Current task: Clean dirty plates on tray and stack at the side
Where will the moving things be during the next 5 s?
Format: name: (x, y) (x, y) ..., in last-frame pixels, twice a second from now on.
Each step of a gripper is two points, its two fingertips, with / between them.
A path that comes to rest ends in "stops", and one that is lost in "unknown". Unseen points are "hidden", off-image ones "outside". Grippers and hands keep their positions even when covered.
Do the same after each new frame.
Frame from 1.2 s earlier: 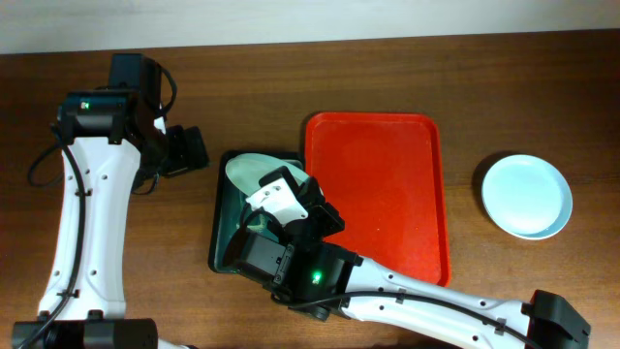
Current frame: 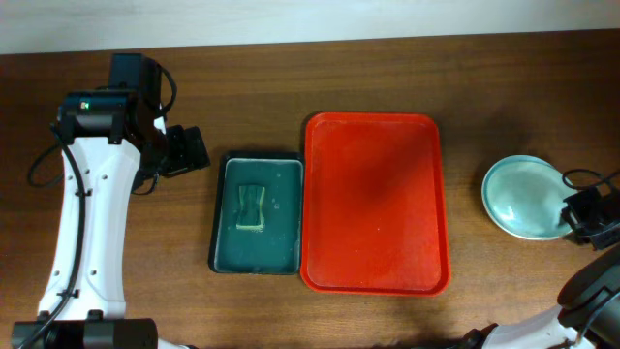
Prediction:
robot's left gripper: (146, 180)/(200, 162) (146, 180)/(200, 161) (146, 180)/(200, 162) (146, 179)/(200, 161) (146, 180)/(200, 161) (146, 180)/(200, 161) (127, 128)/(194, 122) (139, 167)/(202, 165) (145, 216)/(202, 213) (162, 224)/(213, 220) (162, 224)/(213, 220)
robot's right gripper: (558, 228)/(564, 237) (424, 186)/(471, 183) (431, 197)/(489, 170) (414, 219)/(465, 203) (408, 220)/(456, 205) stops

